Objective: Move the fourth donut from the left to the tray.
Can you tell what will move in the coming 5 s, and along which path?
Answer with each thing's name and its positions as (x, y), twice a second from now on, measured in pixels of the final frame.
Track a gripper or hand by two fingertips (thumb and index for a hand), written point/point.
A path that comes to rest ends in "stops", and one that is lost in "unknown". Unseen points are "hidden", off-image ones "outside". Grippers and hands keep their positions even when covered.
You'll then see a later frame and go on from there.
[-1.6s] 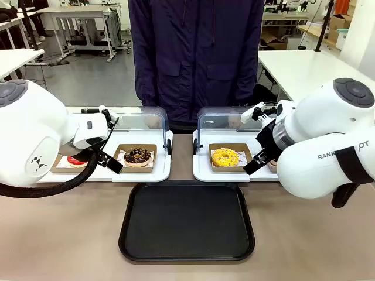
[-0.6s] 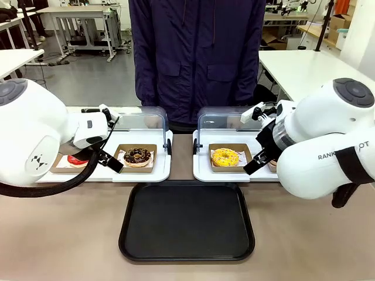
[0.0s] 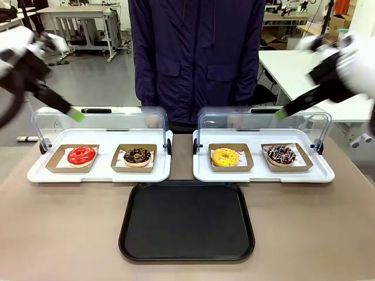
robot's left gripper: (85, 125)/(73, 116) (7, 123)/(15, 115) outside/(4, 115) outside outside outside outside outside stops
robot's right gripper: (299, 108)/(279, 116) outside/(370, 110) outside outside stops

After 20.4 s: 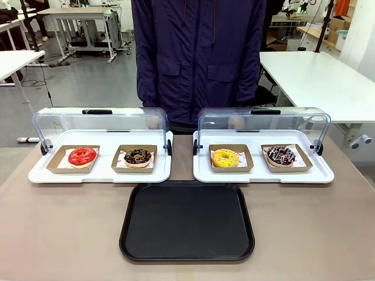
hand on the right: (230, 126)/(234, 129) (230, 126)/(234, 129) (230, 125)/(234, 129) (229, 125)/(234, 129) (230, 125)/(234, 129) (230, 125)/(235, 129) (230, 125)/(235, 129) (230, 125)/(235, 129) (230, 125)/(235, 129) (232, 124)/(236, 130) (274, 89)/(273, 104)

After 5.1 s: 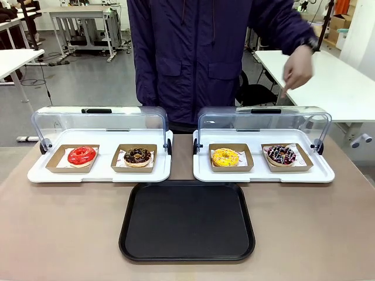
hand on the left: (159, 125)/(154, 128) (157, 125)/(152, 129) (150, 125)/(145, 129) (144, 124)/(139, 129) (138, 124)/(134, 129) (149, 125)/(145, 129) (156, 125)/(151, 129) stops
hand on the right: (285, 81)/(282, 97) (293, 91)/(295, 111) (291, 94)/(294, 111) stops
robot's right gripper: outside outside outside outside outside (374, 108)/(374, 120) (342, 125)/(347, 147) (319, 148)/(327, 172) (319, 148)/(327, 172) (308, 148)/(316, 172) (304, 150)/(312, 173)

